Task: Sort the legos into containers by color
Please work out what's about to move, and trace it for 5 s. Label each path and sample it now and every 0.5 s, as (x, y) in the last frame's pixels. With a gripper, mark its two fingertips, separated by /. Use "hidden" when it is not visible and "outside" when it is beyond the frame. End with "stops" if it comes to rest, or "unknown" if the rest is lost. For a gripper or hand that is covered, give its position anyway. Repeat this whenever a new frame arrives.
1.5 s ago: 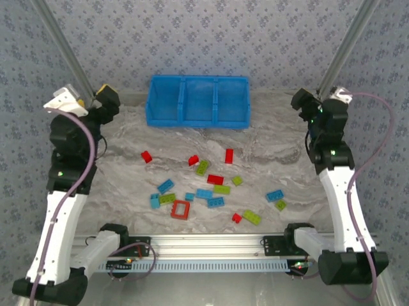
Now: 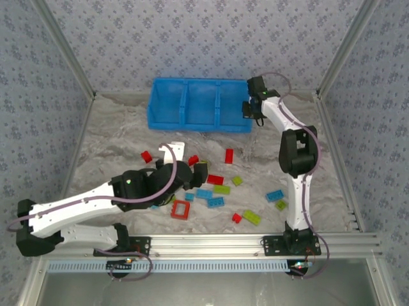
blue three-compartment bin: (200, 106) (201, 120) (201, 125) stops
long red brick: (229, 156) (229, 157) (229, 160) (229, 160) hidden hidden (229, 154) hidden (236, 136) stops
robot's left gripper: (176, 162)/(202, 164) (166, 164)/(191, 165) (165, 164)/(190, 165) (166, 166)/(191, 167) (192, 172)/(217, 180) (197, 174)/(222, 182) (192, 174)/(218, 180) (199, 166)/(226, 171) (199, 167)/(225, 171) (180, 168)/(204, 168) (186, 172)/(206, 174)
robot's right gripper: (249, 114)/(251, 114) (251, 130)/(253, 130) (252, 133)/(255, 134) (246, 128)/(261, 129) (229, 166)/(245, 165) (225, 165)/(235, 164) (227, 164)/(233, 164) (234, 137)/(240, 137) (231, 135)/(241, 137) (240, 113)/(254, 115) (232, 180)/(245, 173)

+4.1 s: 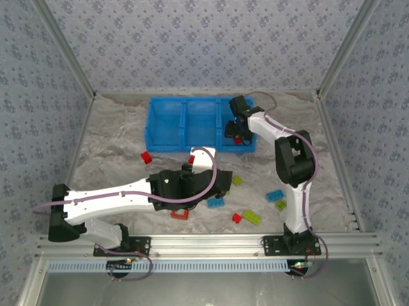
long green brick: hidden hidden hidden (202, 168) (202, 168) hidden hidden (169, 134) (171, 137) stops
robot's left gripper: (199, 168)/(225, 172) (176, 168)/(199, 169) (190, 171)/(209, 173) (195, 167)/(209, 168) (199, 168)/(206, 169) (191, 152)/(199, 152) (158, 137)/(164, 136) (165, 134)/(171, 133) (162, 139)/(175, 136) (157, 114)/(172, 111) (206, 170)/(222, 181)
robot's right gripper: (230, 134)/(242, 136) (238, 124)/(253, 124) (230, 184)/(243, 177) (227, 185)/(240, 178) (227, 185)/(240, 177) (218, 176)/(232, 167) (169, 162)/(183, 149) (147, 164)/(163, 152) (150, 162)/(166, 150) (191, 149)/(209, 145) (260, 171)/(273, 178)

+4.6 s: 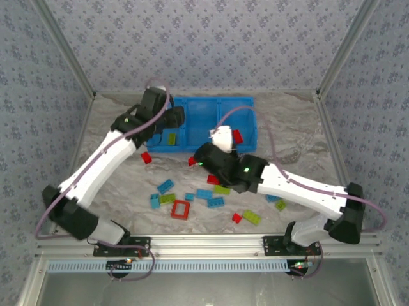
long blue brick: (275, 196) hidden hidden hidden hidden hidden hidden hidden (202, 135) stops
robot's left gripper: (162, 116)/(179, 113) (214, 178)/(230, 191) (229, 188)/(244, 202) (228, 187)/(244, 201) (228, 187)/(244, 200) (202, 152)/(222, 156) (156, 136)/(177, 133) (169, 136)/(190, 135) (176, 139)/(197, 140) (159, 149)/(181, 148) (149, 166)/(170, 165)
robot's right gripper: (208, 147)/(224, 146) (264, 176)/(276, 184) (262, 191)/(271, 206) (266, 194)/(273, 206) (266, 189)/(270, 195) (231, 154)/(237, 157) (198, 135)/(204, 135) (198, 135)/(204, 135) (196, 136)/(208, 137) (198, 106)/(213, 107) (209, 149)/(225, 144)

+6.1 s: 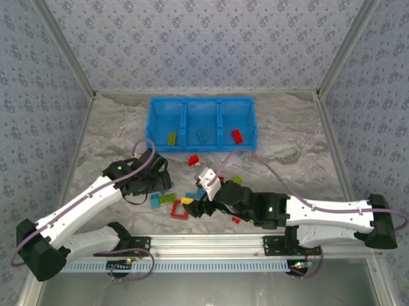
robot's left gripper: (145, 187)/(164, 182) (150, 194)/(167, 189) (163, 208)/(176, 206) (153, 201)/(169, 198) (155, 186)/(173, 186) (159, 184)/(175, 188) (161, 183)/(171, 186) (164, 175)/(171, 176) (194, 122)/(200, 122) (200, 120)/(206, 119) (203, 131)/(210, 129)
robot's right gripper: (183, 198)/(198, 179) (182, 198)/(200, 176) (184, 197)/(201, 178) (187, 195)/(203, 178) (186, 195)/(202, 179) (187, 197)/(202, 180) (187, 197)/(203, 181) (188, 193)/(205, 178) (196, 147)/(219, 138) (201, 132)/(224, 126) (202, 137)/(225, 132)

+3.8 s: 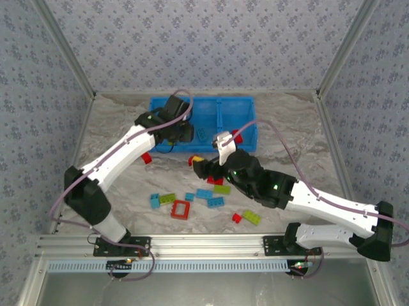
red window frame brick: (180, 210) (180, 210) (180, 210) (180, 210) (180, 210) (180, 210) (180, 210) (181, 209) (183, 204) (207, 174) (226, 141)
robot's left gripper: (182, 134)/(189, 134) (202, 117)/(208, 117) (203, 127)/(209, 126) (201, 133)/(212, 130) (193, 117)/(208, 113) (162, 163)/(177, 162) (149, 186)/(163, 185) (156, 188)/(169, 189) (154, 198)/(166, 200) (169, 181)/(181, 183) (205, 142)/(219, 143)
robot's right gripper: (196, 158)/(216, 148) (199, 133)/(222, 126) (201, 134)/(225, 128) (202, 139)/(225, 134) (203, 153)/(223, 144) (190, 198)/(202, 190) (182, 207)/(192, 205) (185, 209)/(190, 208) (188, 205)/(190, 205) (207, 175)/(210, 175) (244, 129)/(247, 129)

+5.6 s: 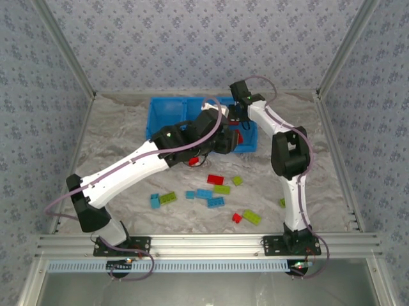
long green brick: (168, 198) (168, 198) (168, 198) (168, 198) (168, 198) hidden hidden hidden hidden hidden (169, 119)
robot's left gripper: (216, 135)/(232, 137) (216, 136)/(233, 140) (214, 138)/(230, 141) (180, 169)/(198, 173) (159, 198)/(176, 186) (169, 201)/(178, 181) (166, 202)/(173, 185) (167, 198)/(170, 189) (158, 153)/(163, 145) (156, 129)/(164, 126) (152, 134)/(163, 130)
robot's right gripper: (236, 117)/(238, 117) (234, 117)/(236, 117) (233, 113)/(240, 113) (234, 116)/(248, 115) (216, 185)/(227, 175) (211, 193)/(222, 181) (204, 203)/(212, 187) (202, 201)/(212, 185) (189, 184)/(202, 169) (181, 161)/(196, 148) (199, 156)/(215, 146)

